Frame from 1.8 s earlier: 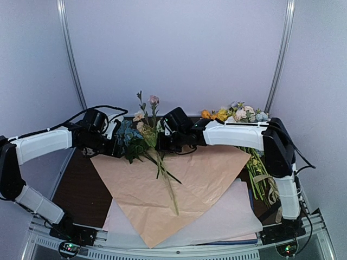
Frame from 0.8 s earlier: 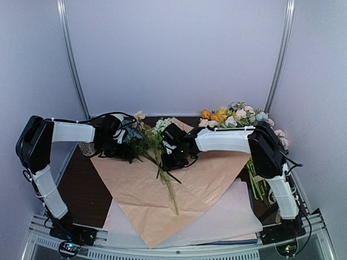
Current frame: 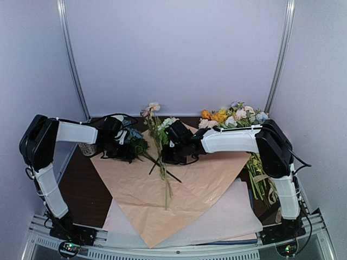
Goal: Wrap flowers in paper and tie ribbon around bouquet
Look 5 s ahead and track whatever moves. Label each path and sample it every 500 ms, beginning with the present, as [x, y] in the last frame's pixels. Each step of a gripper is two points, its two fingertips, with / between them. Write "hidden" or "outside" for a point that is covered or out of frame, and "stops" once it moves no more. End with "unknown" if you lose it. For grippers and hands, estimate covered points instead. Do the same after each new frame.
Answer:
white rose stem: [260, 135] [260, 135] [260, 135] [260, 135] [260, 135] [260, 135] [260, 135] [265, 127] [277, 102] [277, 87] [188, 127]
robot's left gripper: [121, 156]/[134, 157] [124, 157]/[136, 159] [129, 158]/[136, 160] [141, 166]/[149, 169] [151, 168]/[157, 171] [144, 160]/[153, 165] [126, 138]/[139, 144] [120, 140]/[133, 146] stops
robot's right gripper: [164, 160]/[165, 160] [160, 159]/[163, 160] [167, 157]/[173, 158] [168, 171]/[171, 171] [166, 173]/[168, 173] [226, 136]/[229, 137] [260, 150]/[267, 151] [265, 157]/[267, 157] [274, 142]/[275, 142] [266, 103]/[266, 104] [173, 144]/[174, 144]

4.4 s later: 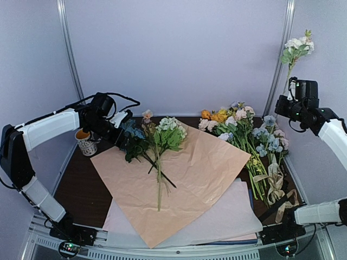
white rose stem: [288, 81] [200, 122] [163, 143] [162, 149] stops
blush peony stem: [249, 141] [249, 141] [249, 141] [249, 141] [249, 141] [250, 141] [255, 135] [267, 105] [195, 105] [169, 137] [162, 146]
robot's right gripper: [277, 104]/[278, 104] [180, 140]/[181, 140] [161, 161]/[163, 161] [175, 144]/[180, 145] [244, 131]/[250, 134] [244, 144]/[248, 145] [251, 141]/[252, 141] [279, 105]/[280, 105] [185, 114]/[186, 114] [161, 143]/[163, 143] [165, 143]/[173, 145]

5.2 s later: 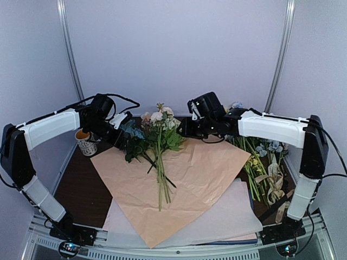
peach wrapping paper: [167, 174] [167, 174] [167, 174] [167, 174] [166, 174] [166, 173] [167, 171] [167, 168] [169, 167] stops
robot's left gripper: [121, 142]/[133, 147] [121, 143]/[133, 148] [113, 150]/[125, 156] [131, 172]/[134, 190] [147, 227]/[138, 246] [154, 224]/[146, 240] [152, 227]/[152, 228] [152, 214]/[152, 214] [154, 208]/[154, 208] [153, 203]/[152, 213] [141, 177]/[146, 186]
robot's right gripper: [178, 131]/[186, 132] [230, 137]/[242, 139] [235, 150]/[251, 152] [235, 156]/[237, 157] [233, 154]/[233, 154] [233, 153]/[233, 153] [231, 151]/[239, 152] [218, 150]/[227, 146] [186, 215]/[184, 199] [181, 210]/[181, 210] [184, 211]/[184, 210]

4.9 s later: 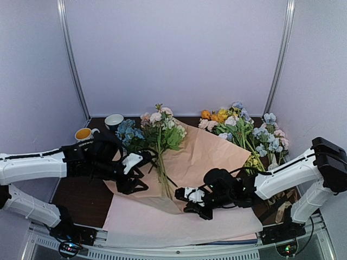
robot's left gripper: [143, 177]/[148, 189] [134, 190]/[140, 194] [131, 188]/[138, 192] [129, 177]/[138, 187] [140, 194]/[142, 196] [139, 198]/[139, 198] [140, 197]/[140, 198] [134, 194]/[140, 197] [131, 198]/[136, 201] [134, 202]/[134, 202] [135, 202]/[135, 202]
robot's right gripper: [183, 211]/[183, 211] [184, 205]/[184, 205] [183, 186]/[183, 186] [183, 185]/[184, 185] [183, 186]/[185, 185] [190, 197]/[193, 195] [197, 194]/[197, 194] [201, 194]/[202, 194] [202, 194]/[203, 194] [205, 195]/[205, 195] [210, 186]/[215, 185]

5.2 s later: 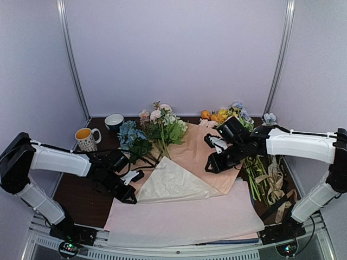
peach wrapping paper: [173, 163] [173, 163] [173, 163] [173, 163] [173, 163] [174, 163] [177, 162] [185, 161] [191, 159] [191, 159] [187, 160]
blue hydrangea: [140, 146] [140, 146] [140, 146] [140, 146] [140, 146] [140, 146] [142, 145] [145, 141] hidden hidden [148, 141]
robot's left gripper: [135, 202]/[135, 203] [135, 202]/[135, 202] [125, 185]/[134, 188] [101, 187]/[114, 181] [111, 181]/[120, 174] [110, 176]/[114, 173] [116, 165]/[116, 165] [147, 142]/[148, 142] [168, 147]/[168, 147] [169, 150]/[169, 150] [149, 154]/[156, 154]
robot's right gripper: [205, 171]/[211, 169] [165, 186]/[166, 186] [162, 189]/[164, 188] [163, 189]/[164, 188] [163, 188]/[164, 188] [163, 189]/[164, 188] [163, 189]/[164, 188] [162, 188]/[164, 188] [168, 188]/[170, 188] [171, 170]/[175, 169] [171, 186]/[175, 185]

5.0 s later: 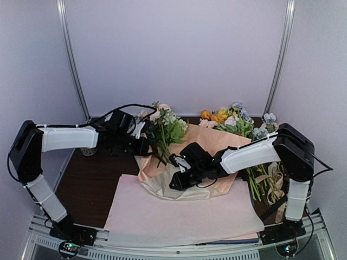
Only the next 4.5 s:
peach wrapping paper: [188, 160] [180, 161] [175, 162] [174, 162] [174, 162] [177, 161] [188, 158] [192, 156] stops
blue hydrangea: [149, 141] [144, 144] [142, 145] [142, 145] [142, 145] [143, 145] [146, 142] hidden hidden hidden
robot's left gripper: [151, 152]/[157, 152] [120, 163]/[132, 163] [122, 188]/[133, 185] [128, 190]/[138, 187] [132, 191]/[138, 189] [138, 179]/[138, 179] [167, 156]/[167, 156] [178, 159]/[178, 159] stops
robot's right gripper: [171, 186]/[175, 185] [170, 186]/[174, 185] [170, 186]/[174, 185] [169, 186]/[173, 185] [169, 186]/[173, 186] [169, 186]/[173, 185] [167, 186]/[171, 185] [179, 185]/[183, 185] [176, 175]/[187, 171] [179, 175]/[181, 175]

